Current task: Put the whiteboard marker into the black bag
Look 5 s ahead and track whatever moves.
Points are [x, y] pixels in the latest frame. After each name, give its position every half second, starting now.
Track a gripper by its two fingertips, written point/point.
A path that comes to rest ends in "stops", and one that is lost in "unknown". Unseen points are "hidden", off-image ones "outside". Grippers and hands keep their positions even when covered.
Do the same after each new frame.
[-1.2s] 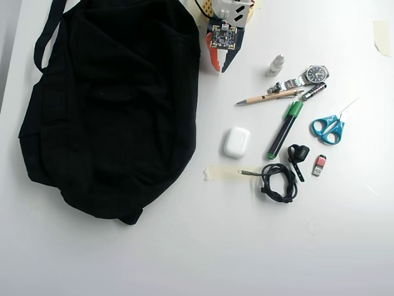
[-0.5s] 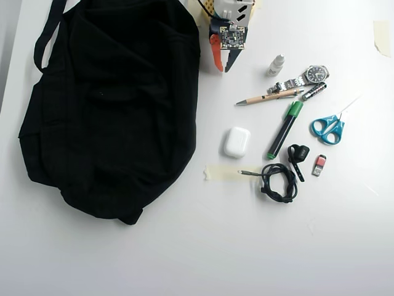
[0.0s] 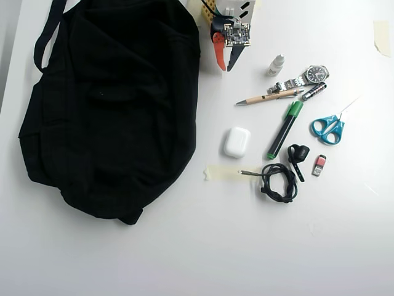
black whiteboard marker with green cap: [285, 130] [285, 130] [285, 130] [285, 130] [285, 130] [285, 130] [285, 130] [291, 133] [288, 132] [249, 128] [157, 117]
black bike light with rubber strap: [298, 159] [298, 159] [298, 159] [298, 159] [298, 159] [298, 159] [298, 159] [301, 160] [314, 169] stops
red and silver USB stick: [319, 165] [319, 165] [319, 165] [319, 165] [319, 165] [319, 165] [319, 165] [319, 165] [327, 168] stops
gripper: [227, 71]/[227, 71] [231, 61]/[229, 62] [237, 86]/[230, 86] [274, 103]/[257, 102] [287, 117]/[263, 116] [302, 120]/[277, 119] [295, 127]/[271, 125] [298, 131]/[292, 131] [298, 131]/[294, 131] [266, 129]/[261, 128] [162, 113]/[159, 110]

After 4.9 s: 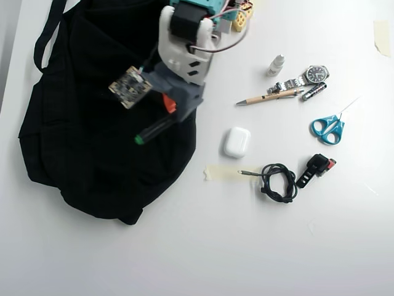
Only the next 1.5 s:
black whiteboard marker with green cap: [169, 121] [109, 99] stops
gripper: [182, 121]/[179, 118] [107, 76]/[98, 56] [213, 61]/[213, 61] [218, 74]/[218, 74]

